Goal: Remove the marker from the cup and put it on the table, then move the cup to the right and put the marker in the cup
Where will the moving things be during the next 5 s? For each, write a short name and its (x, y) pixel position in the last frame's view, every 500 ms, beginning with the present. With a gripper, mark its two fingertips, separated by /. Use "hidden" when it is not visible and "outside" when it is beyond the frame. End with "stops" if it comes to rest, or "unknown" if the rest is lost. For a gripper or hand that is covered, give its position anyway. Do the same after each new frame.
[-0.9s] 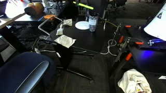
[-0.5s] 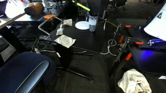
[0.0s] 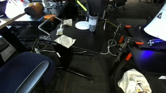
yellow highlighter marker: (81, 5) (80, 4) (83, 3) (86, 2) (89, 0) (91, 0) (93, 2) (93, 4) (94, 7) (94, 10) (93, 14)
gripper: outside/(75, 0) outside outside outside outside outside outside outside outside (94, 1)/(93, 2) (93, 6)/(91, 6)

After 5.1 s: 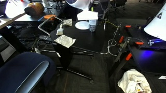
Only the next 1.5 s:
yellow highlighter marker: (92, 15) (93, 17) (94, 19) (94, 21)
gripper: (93, 7)/(91, 7) (95, 7)/(89, 8) outside/(86, 1) outside

